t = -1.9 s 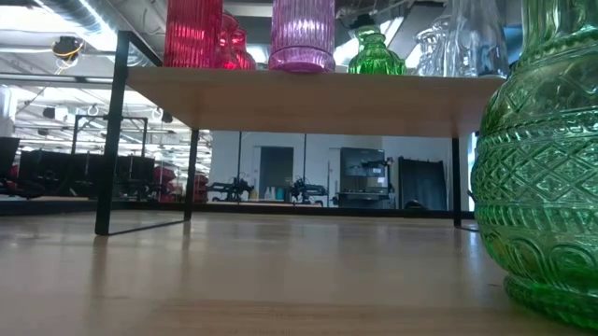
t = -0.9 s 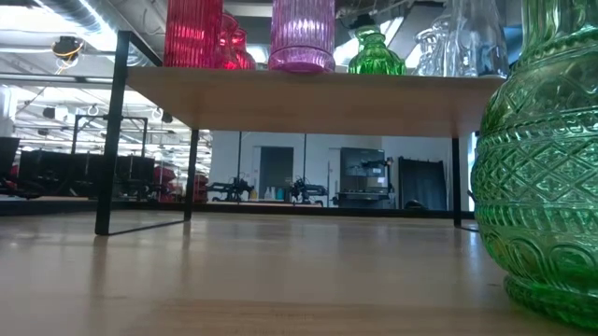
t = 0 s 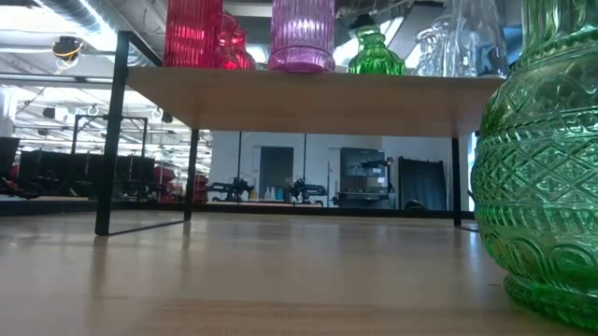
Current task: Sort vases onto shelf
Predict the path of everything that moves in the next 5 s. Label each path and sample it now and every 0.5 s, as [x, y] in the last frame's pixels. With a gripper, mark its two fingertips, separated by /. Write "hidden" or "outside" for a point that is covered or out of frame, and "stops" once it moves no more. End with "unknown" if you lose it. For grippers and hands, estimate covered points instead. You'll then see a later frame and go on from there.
green patterned glass vase: [547, 168] [546, 168] [543, 168] [523, 155] [435, 78] [368, 21] [384, 20] [416, 26] [431, 26] [421, 26] [399, 27]

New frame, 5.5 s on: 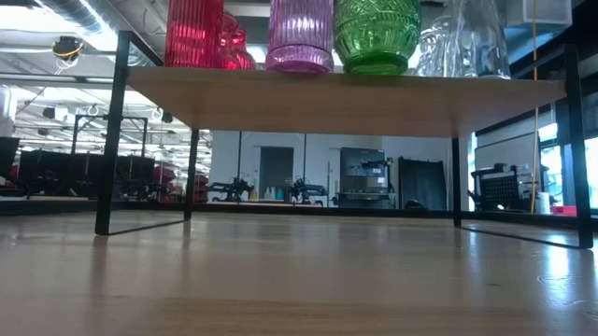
green patterned glass vase: [377, 27] [379, 27] [383, 28] [388, 29] [394, 29] stops
clear tapered glass vase: [477, 35] [477, 35] [480, 36] [485, 36] [490, 36] [492, 36] [492, 36] [492, 36] [490, 36] [485, 36] [483, 36]

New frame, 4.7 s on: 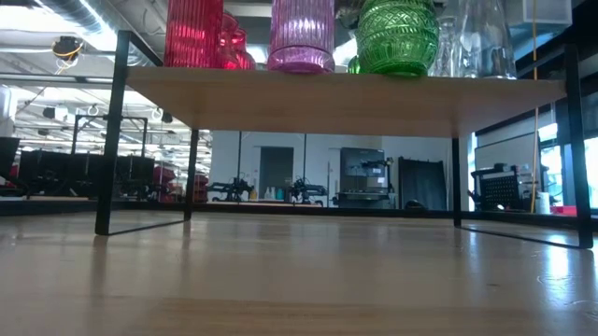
green patterned glass vase: [398, 30] [398, 30] [398, 30] [398, 30] [398, 30] [401, 30] [398, 30] [385, 30] stops

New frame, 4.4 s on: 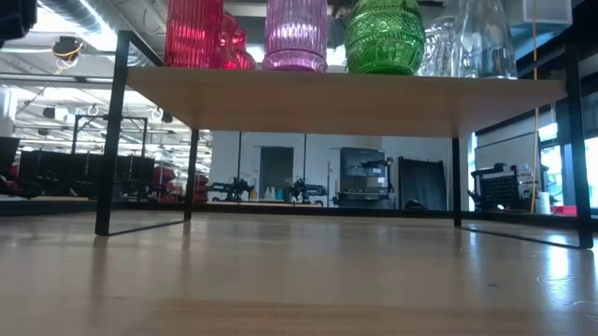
left gripper: outside outside outside [88, 84]/[88, 88] [108, 86]/[108, 90] [129, 89]/[129, 91] [150, 107]/[150, 110] [155, 111]/[155, 115] stops

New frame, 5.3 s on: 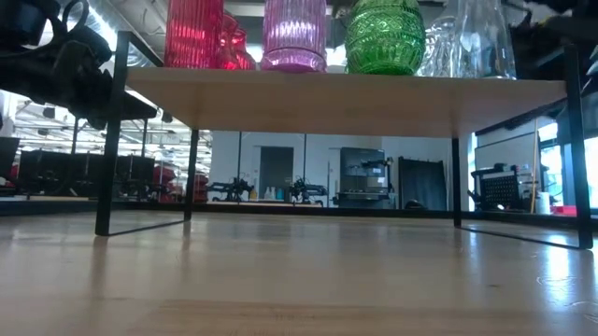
right gripper: [501, 125]/[505, 127] [510, 176]/[514, 178] [515, 193]/[519, 195] [520, 209]/[525, 211] [516, 205]/[520, 208] [501, 177]/[504, 180] [494, 165]/[496, 168] stops

